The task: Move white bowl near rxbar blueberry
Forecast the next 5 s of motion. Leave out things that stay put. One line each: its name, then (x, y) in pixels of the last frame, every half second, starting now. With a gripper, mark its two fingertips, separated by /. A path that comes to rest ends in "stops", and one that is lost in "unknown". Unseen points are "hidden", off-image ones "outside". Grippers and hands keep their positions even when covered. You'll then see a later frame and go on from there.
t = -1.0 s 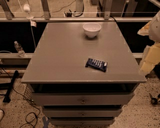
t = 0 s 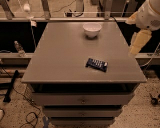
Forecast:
robot gripper: (131, 55)/(126, 22) (122, 46)/(117, 16) (118, 44)/(114, 15) (114, 44)/(112, 16) (109, 43)/(108, 16) (103, 42)/(104, 17) (100, 42)/(102, 18) (98, 43)/(98, 20) (96, 43)/(95, 21) (93, 41)/(93, 25) (91, 37)/(92, 31)

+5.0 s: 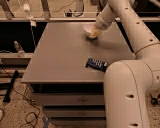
white bowl: (92, 31) (93, 27) (92, 28) (92, 33) (95, 39) (97, 44) (99, 48) (101, 49) stops
robot gripper: (91, 37)/(92, 31) (93, 33)/(93, 27) (93, 34)/(93, 28) (93, 38)/(94, 32) (96, 44)/(96, 37) (98, 50)/(98, 43) (100, 54)/(100, 48) (101, 57)/(102, 51) (102, 58)/(102, 53) (101, 61)/(101, 52) (105, 66)/(102, 46)

